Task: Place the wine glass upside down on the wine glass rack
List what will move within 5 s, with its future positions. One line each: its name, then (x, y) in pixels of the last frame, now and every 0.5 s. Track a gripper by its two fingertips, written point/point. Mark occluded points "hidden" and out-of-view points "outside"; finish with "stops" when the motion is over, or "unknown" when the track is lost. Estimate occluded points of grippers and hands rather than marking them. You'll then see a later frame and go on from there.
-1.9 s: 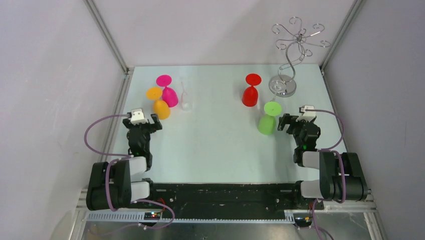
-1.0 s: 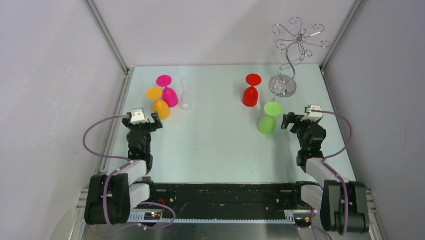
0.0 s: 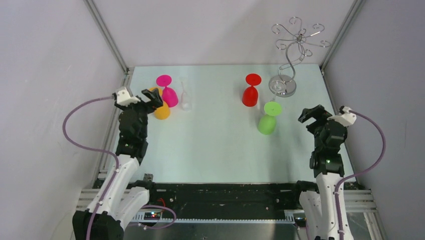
robot's left gripper: (139, 96)/(156, 89) (137, 94)/(154, 85) (142, 99)/(162, 95) (150, 100)/(171, 100) stops
robot's right gripper: (306, 109)/(321, 121) (318, 85)/(319, 99) (319, 53)/(313, 69) (310, 46)/(303, 62) (304, 45)/(299, 55) (303, 43)/(301, 48) (305, 45)/(304, 47) (303, 44)/(303, 44) (298, 39)/(298, 39) (298, 36)/(298, 36) (298, 35)/(298, 35)

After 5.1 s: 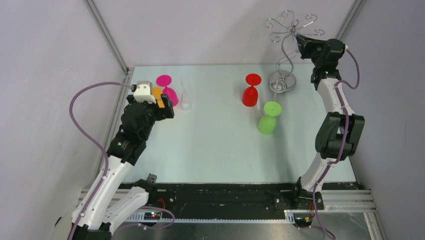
chrome wine glass rack: (290, 52) (278, 45) (257, 47) (243, 49) (226, 54) (214, 62) (211, 70) (219, 83) (221, 98) (217, 112) (216, 115)
robot's left gripper: (150, 101)/(171, 100) (150, 101)/(171, 100) (150, 101)/(171, 100) (150, 101)/(171, 100) (149, 101)/(170, 100) (140, 102)/(162, 98) (136, 102)/(158, 98) (134, 102)/(156, 98) stops
robot's right gripper: (298, 34)/(298, 34) (288, 26)/(288, 26) (265, 29)/(265, 29) (248, 32)/(248, 32) (231, 36)/(231, 36) (219, 47)/(219, 47) (220, 55)/(220, 55) (226, 76)/(226, 76) (228, 94)/(228, 94) (222, 108)/(222, 108) (222, 113)/(222, 113)

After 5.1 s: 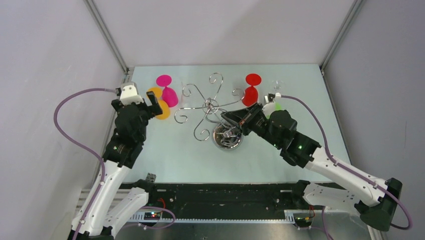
chrome wine glass rack: (216, 115) (235, 120) (238, 121) stops
green wine glass: (269, 119) (269, 119) (269, 119) (269, 119) (269, 119) (269, 119) (269, 119) (269, 119) (269, 117) (274, 117) (285, 121)
robot's left gripper: (133, 103)/(155, 97) (134, 102)/(155, 97) (134, 102)/(155, 97) (134, 102)/(155, 97) (136, 102)/(157, 98) (149, 103)/(169, 100) (154, 102)/(174, 100) stops
robot's right gripper: (223, 113)/(223, 113) (240, 106)/(241, 110) (250, 104)/(249, 114) (253, 108)/(253, 122) (272, 114)/(275, 127) (295, 114)/(304, 128) (281, 109)/(286, 121) (277, 110)/(280, 118) (277, 109)/(277, 110) (280, 107)/(280, 107) (291, 115)/(291, 115)

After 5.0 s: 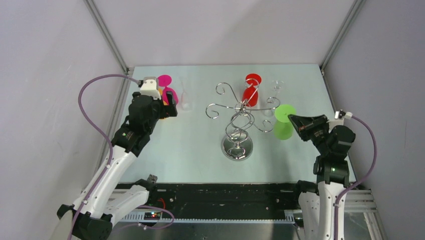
green wine glass: (284, 123) (292, 104) (276, 94) (264, 98) (263, 104) (269, 110) (277, 109) (275, 107) (275, 113) (268, 115) (268, 114)
robot's right gripper: (290, 115)/(290, 115) (299, 98)/(299, 98) (286, 84)/(286, 84) (268, 88)/(268, 88) (267, 96)/(267, 96) (275, 102)/(275, 102) (282, 100)/(282, 100) (280, 96)/(280, 96) (277, 95)/(279, 98) (277, 91)/(283, 99) (280, 90)/(288, 100)

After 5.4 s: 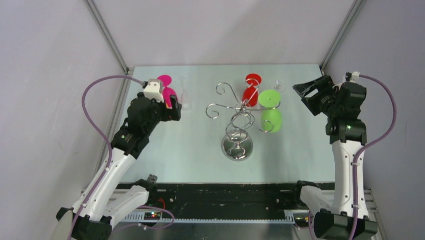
clear wine glass: (272, 100) (272, 100) (272, 100) (271, 100) (275, 97) (306, 76) (319, 33) (265, 25) (216, 51) (192, 66) (183, 79)
robot's left gripper: (160, 103)/(181, 105) (161, 103)/(181, 105) (161, 103)/(181, 105) (161, 103)/(181, 105) (161, 103)/(181, 105) (158, 102)/(178, 103) (147, 89)/(170, 93) (158, 77)/(178, 97) (178, 76)/(197, 102) (179, 72)/(198, 93) (188, 73)/(200, 85)
robot's right gripper: (295, 86)/(302, 98) (288, 89)/(292, 100) (284, 86)/(287, 93) (281, 84)/(281, 85) (283, 83)/(283, 84) (316, 62)/(316, 63) (338, 21)/(338, 21) (285, 10)/(285, 11) (228, 33)/(228, 33) (198, 49)/(199, 50) (189, 62)/(189, 63)

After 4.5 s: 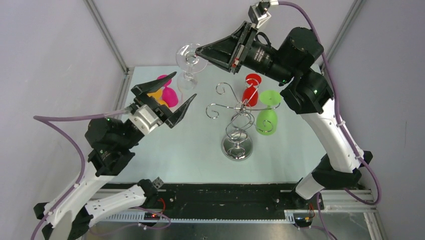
clear wine glass: (190, 68) (182, 81) (183, 84) (185, 87) (185, 90) (184, 93) (184, 97) (181, 108) (190, 101) (198, 99) (206, 100)
robot's left gripper: (180, 72)/(198, 92) (189, 74)/(200, 85) (189, 77)/(194, 82) (188, 83)/(191, 86) (189, 87)/(191, 89) (188, 88)/(190, 90) (189, 96)/(191, 98) (186, 99)/(188, 100) (193, 91)/(194, 93) (204, 94)/(205, 95) (211, 97)/(212, 99)
robot's right gripper: (198, 50)/(198, 51) (188, 63)/(188, 63) (190, 66)/(190, 67) (193, 68)/(194, 69) (194, 68)/(195, 68) (203, 57)/(204, 61) (227, 45)/(229, 50) (278, 54)/(280, 57) (298, 82)/(305, 87) (296, 96)/(304, 102) (295, 103)/(302, 109)

